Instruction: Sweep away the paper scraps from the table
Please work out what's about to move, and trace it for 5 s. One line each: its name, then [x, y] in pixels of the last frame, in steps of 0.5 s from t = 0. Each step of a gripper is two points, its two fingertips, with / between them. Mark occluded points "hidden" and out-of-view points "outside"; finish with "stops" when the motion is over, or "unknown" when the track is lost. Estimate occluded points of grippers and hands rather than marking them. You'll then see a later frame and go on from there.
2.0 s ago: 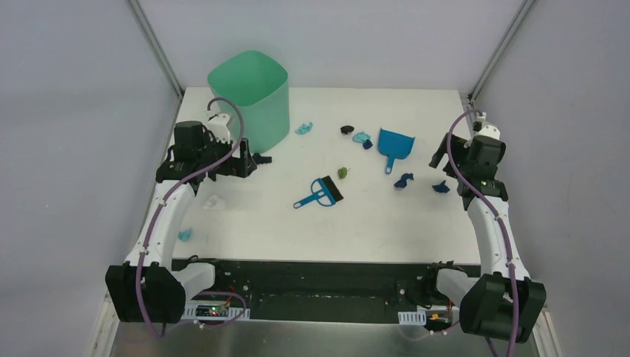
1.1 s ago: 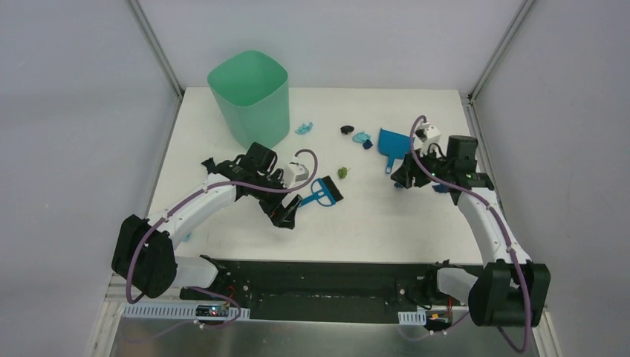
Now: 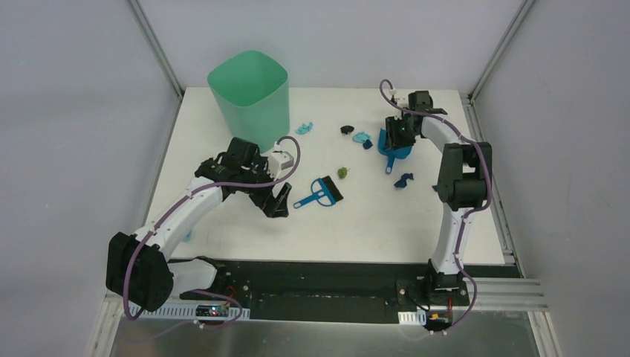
blue dustpan: [395, 147] [388, 167] [388, 168] [388, 168] [387, 166] [388, 165] [388, 165] [388, 165] [399, 173] [371, 168] [310, 175]
robot's left gripper: [273, 195]/[288, 212] [278, 195]/[293, 210] [325, 162]/[343, 180] [358, 175]/[375, 191] [371, 178]/[388, 194] [362, 192]/[366, 197] [345, 195]/[353, 212] [371, 182]/[384, 196] [373, 186]/[378, 190] [344, 185]/[347, 189] [277, 176]/[281, 179]
robot's right gripper: [385, 148]/[392, 148] [367, 168]/[375, 167] [428, 141]/[443, 147] [426, 168]/[445, 173] [429, 167]/[449, 171] [428, 168]/[448, 172] [427, 167]/[446, 171] [425, 170]/[444, 175] [425, 171]/[445, 174] [425, 172]/[444, 175] [378, 174]/[389, 168]

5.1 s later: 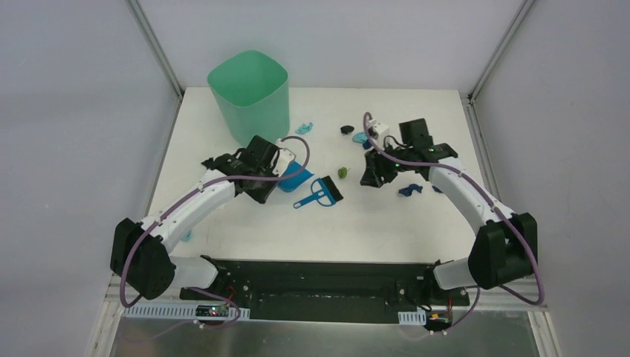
blue dustpan: [290, 178] [285, 188] [280, 197] stops
blue hand brush: [322, 193] [322, 193] [322, 193] [322, 193] [322, 193] [325, 192] [330, 189] [335, 189] [340, 187] [342, 181] [337, 185]
robot's left gripper: [261, 193]/[264, 196] [257, 208]/[261, 211] [250, 211]/[265, 221] [247, 203]/[264, 212] [248, 193]/[267, 201] [255, 185]/[274, 192] [283, 181]/[297, 183] [297, 176]/[300, 190] [315, 180]/[313, 191] [336, 177]/[334, 183] [332, 185]/[332, 187]
robot's right gripper: [361, 183]/[368, 176] [334, 204]/[336, 198] [331, 214]/[330, 207] [326, 218]/[325, 213] [324, 209]/[323, 205] [327, 204]/[327, 204] [340, 196]/[340, 196] [339, 207]/[339, 207] [347, 190]/[347, 190] [353, 183]/[353, 183] [355, 184]/[356, 180]

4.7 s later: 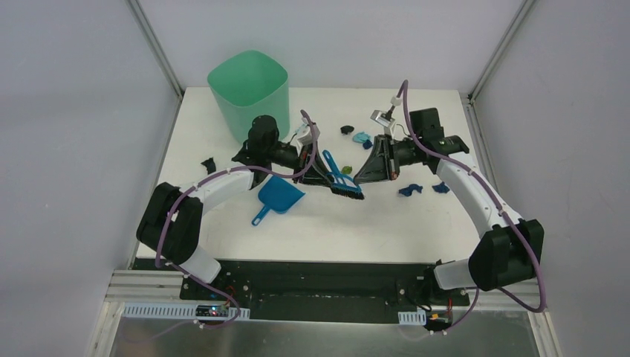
blue hand brush: [343, 180] [333, 189] [332, 207] [337, 210] [340, 201] [342, 193] [345, 184] [346, 183] [342, 189] [339, 199] [338, 204]
robot's left gripper: [336, 179]/[335, 181] [322, 192]/[322, 193] [319, 209]/[319, 210] [324, 211]/[324, 213] [325, 207]/[325, 213] [329, 200]/[329, 206] [329, 192]/[327, 198] [330, 190]/[329, 193] [328, 192]/[328, 192] [320, 204]/[320, 205] [319, 208]/[319, 208]
robot's right gripper: [354, 181]/[354, 181] [361, 187]/[365, 177] [344, 190]/[347, 180] [336, 182]/[338, 177] [338, 184]/[338, 184] [352, 157]/[352, 157] [357, 154]/[357, 154] [357, 156]/[357, 156] [360, 169]/[364, 163] [364, 193]/[365, 181] [350, 197]/[349, 189]

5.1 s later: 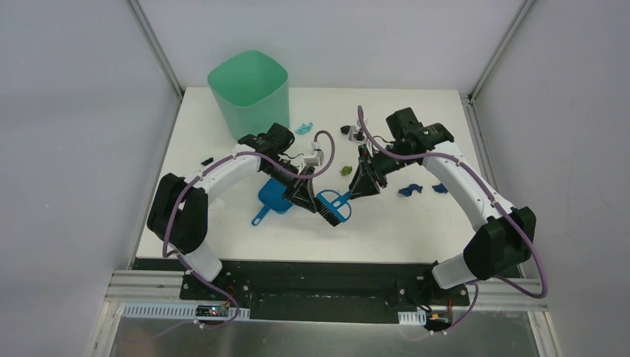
blue dustpan: [279, 198] [279, 198] [279, 198] [280, 198] [281, 198] [281, 198] [290, 205] [315, 206] [333, 213] [336, 218] [337, 220]
blue hand brush: [338, 204] [338, 204] [337, 205] [348, 199] [357, 193] [361, 189] [377, 182] [418, 155] hidden [434, 183] [392, 193]
long dark blue paper scrap: [410, 189] [410, 189] [410, 189] [410, 189] [410, 189] [410, 189] [410, 189] [410, 189] [410, 189] [410, 189] [374, 203]
dark blue paper scrap: [441, 187] [441, 187] [441, 187] [441, 187] [441, 187] [441, 187] [441, 187] [441, 187] [441, 187] [433, 188] [386, 201]
robot's left gripper: [319, 208]/[319, 208] [319, 208]/[319, 208] [319, 208]/[319, 208] [294, 188]/[301, 201] [257, 199]/[272, 214] [254, 211]/[265, 225] [261, 216]/[263, 219] [285, 214]/[286, 218] [305, 211]/[306, 215] [306, 215]/[306, 219] [308, 216]/[308, 220]
robot's right gripper: [350, 196]/[350, 190] [352, 197]/[352, 195] [352, 196]/[352, 194] [361, 191]/[361, 191] [373, 183]/[374, 183] [375, 183]/[376, 183] [386, 178]/[386, 178] [432, 153]/[433, 153] [463, 163]/[464, 163] [437, 176]/[438, 176] [394, 186]/[395, 186]

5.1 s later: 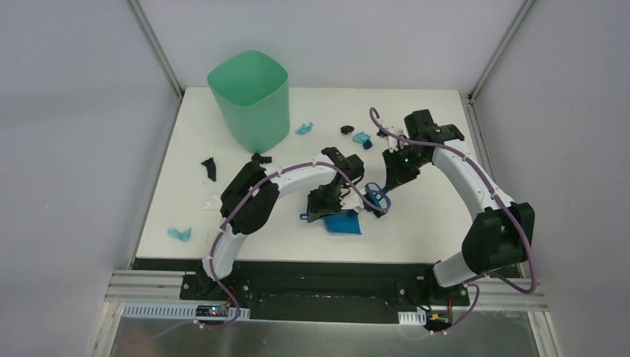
blue dustpan: [338, 221] [338, 221] [337, 221] [336, 221] [335, 222] [317, 204] [316, 204] [320, 205] [321, 208] [316, 204] [312, 202]
blue hand brush: [379, 195] [376, 188] [391, 180] [376, 189] [364, 195] [373, 152] [355, 152] [339, 177] [339, 178] [344, 163] [342, 163]
long dark blue paper scrap: [363, 207] [356, 212] [355, 212] [349, 214] [340, 216] [318, 199] [317, 199] [320, 200] [321, 202] [316, 198] [312, 196]
dark blue paper scrap: [372, 204] [368, 205] [368, 205] hidden hidden hidden hidden hidden [328, 199] [323, 196] hidden
green paper scrap: hidden hidden hidden hidden hidden [345, 171] [345, 171] hidden hidden [335, 183] [336, 180]
robot's left gripper: [309, 217]/[309, 221] [309, 217]/[310, 221] [308, 218]/[308, 221] [308, 219]/[309, 222] [305, 221]/[305, 225] [287, 209]/[289, 212] [287, 209]/[288, 213] [291, 209]/[292, 212] [290, 212]/[291, 215] [287, 209]/[288, 213] [282, 207]/[283, 211]
robot's right gripper: [388, 188]/[388, 188] [385, 179]/[386, 179] [395, 172]/[395, 172] [374, 186]/[375, 186] [368, 185]/[369, 185] [380, 145]/[381, 145] [357, 145]/[358, 144] [342, 166]/[342, 165] [344, 165]/[344, 165] [352, 155]/[353, 155] [352, 153]/[353, 152]

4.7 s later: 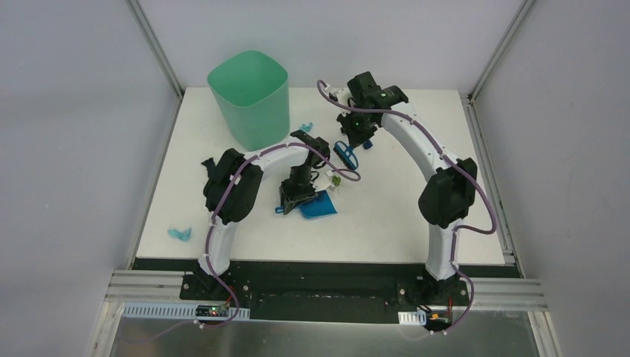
blue hand brush: [347, 154] [340, 168] [336, 172] [334, 171] [344, 159] [361, 143] [380, 124] [381, 123] [359, 145] [339, 169] [338, 173]
green paper scrap: [336, 180] [335, 181] [326, 189] [324, 194] [324, 193] [325, 193] [326, 194] [327, 192] [328, 189] [325, 196] [324, 200]
light blue paper scrap: hidden [361, 137] hidden hidden [361, 137] [361, 137] [361, 137] [361, 137] [346, 154] [327, 180] [320, 190]
small navy paper scrap: [367, 144] [367, 144] hidden hidden hidden [367, 144] [367, 144] [367, 144] [360, 161] [349, 186] [345, 197]
robot's left gripper: [283, 210]/[285, 213] [283, 207]/[284, 210] [279, 210]/[281, 214] [289, 202]/[294, 210] [285, 195]/[292, 210] [281, 208]/[285, 220] [283, 211]/[284, 215] [285, 205]/[286, 209] stops
robot's right gripper: [353, 146]/[354, 146] [339, 164]/[339, 164] [334, 170]/[334, 169] [343, 161]/[344, 161] [355, 150]/[356, 150] [371, 137]/[372, 136] [386, 121]/[387, 121] [382, 118]/[383, 117] [361, 136]/[362, 136] [342, 163]/[343, 162] [341, 169]/[341, 168]

